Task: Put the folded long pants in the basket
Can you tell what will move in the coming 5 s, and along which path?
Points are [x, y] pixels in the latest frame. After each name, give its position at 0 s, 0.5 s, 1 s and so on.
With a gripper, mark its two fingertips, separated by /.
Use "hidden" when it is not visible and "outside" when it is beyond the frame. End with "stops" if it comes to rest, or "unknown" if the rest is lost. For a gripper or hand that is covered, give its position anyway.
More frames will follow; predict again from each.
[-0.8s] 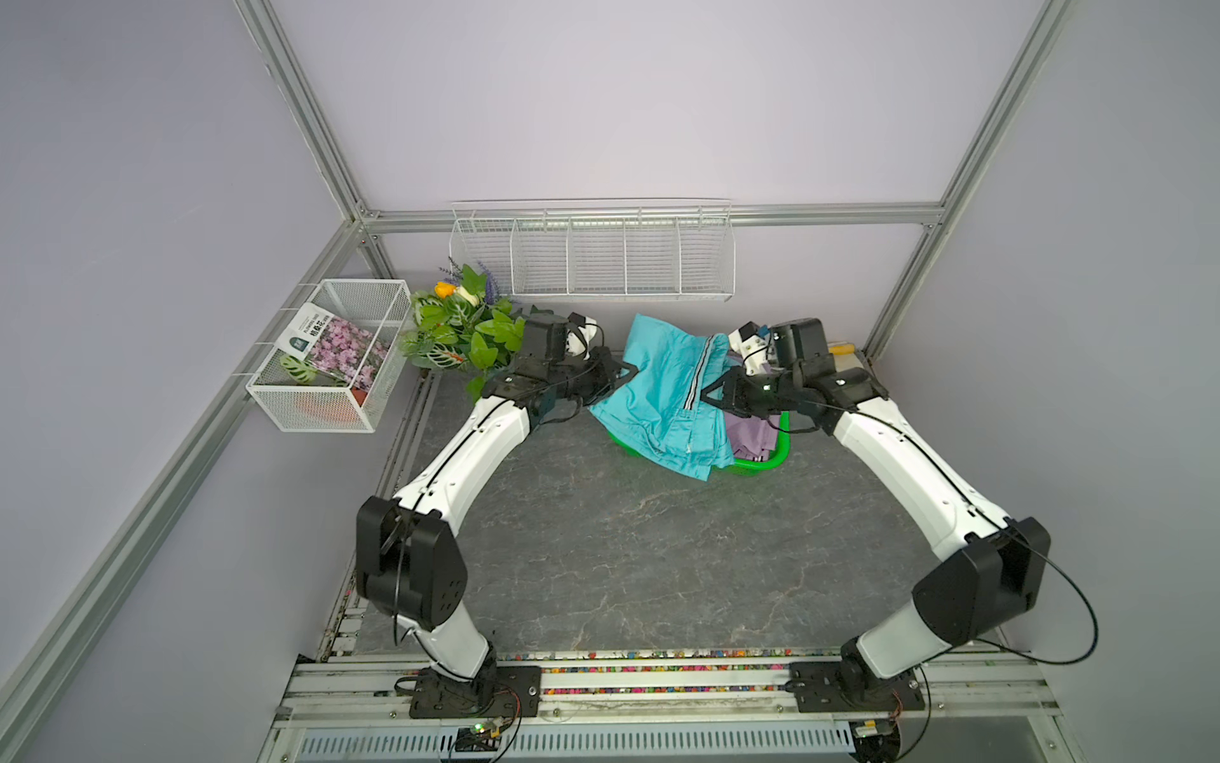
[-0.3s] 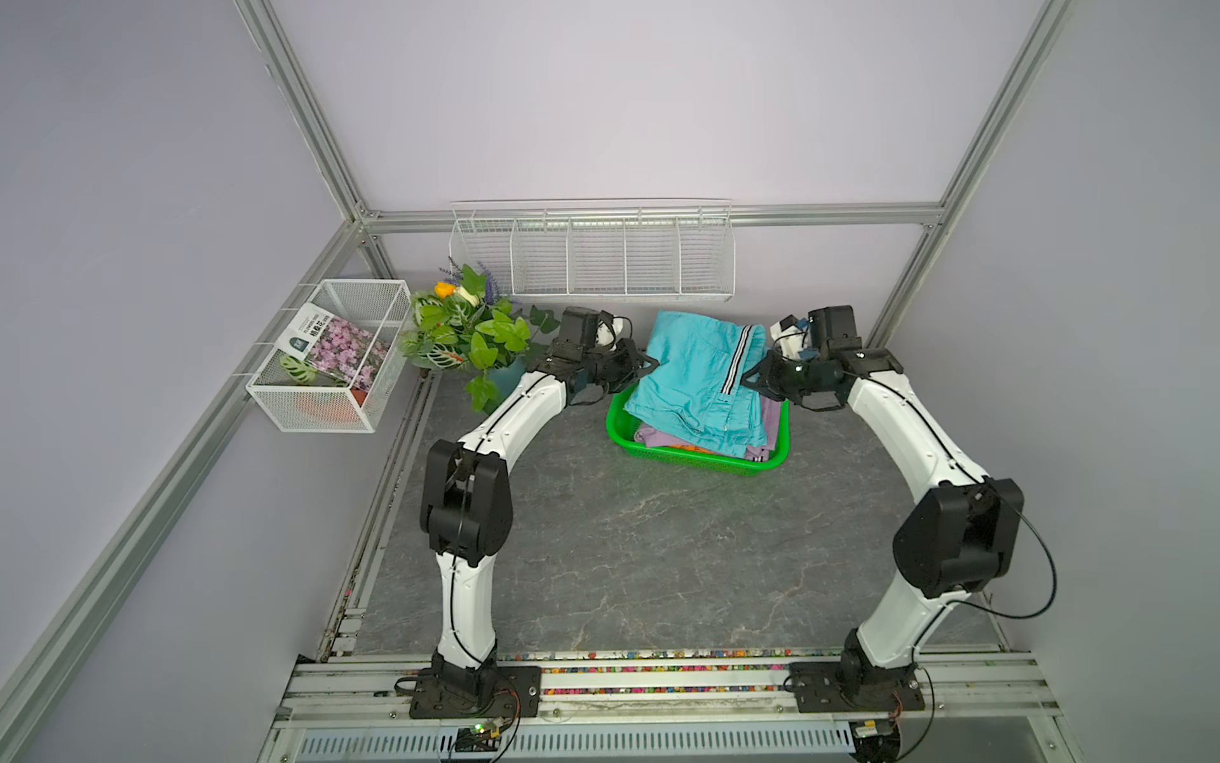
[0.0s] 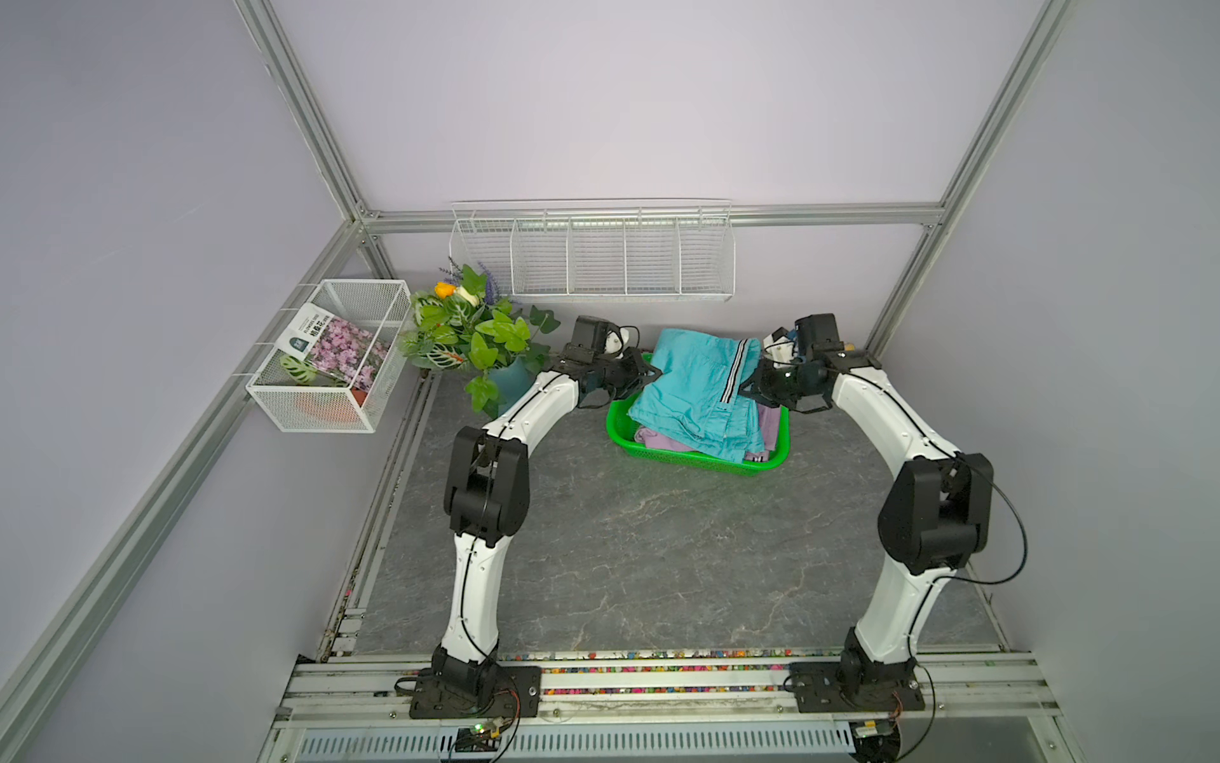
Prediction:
robot's left gripper: [660, 377]/[662, 376] [660, 399]/[662, 398] [661, 407]/[663, 406] [656, 397]/[662, 394] [650, 375]/[659, 371] [595, 408]/[607, 406] [511, 426]/[526, 424] [485, 432]/[500, 429] [485, 454]/[500, 453] [490, 445]/[507, 445] [467, 449]/[513, 445]
robot's right gripper: [739, 391]/[742, 393] [743, 413]/[747, 414] [743, 417]/[746, 419] [757, 384]/[768, 389] [728, 361]/[738, 364] [715, 394]/[724, 397] [727, 370]/[740, 374] [805, 408]/[830, 413] [808, 428]/[832, 432] [809, 426]/[836, 429] [788, 454]/[833, 456]

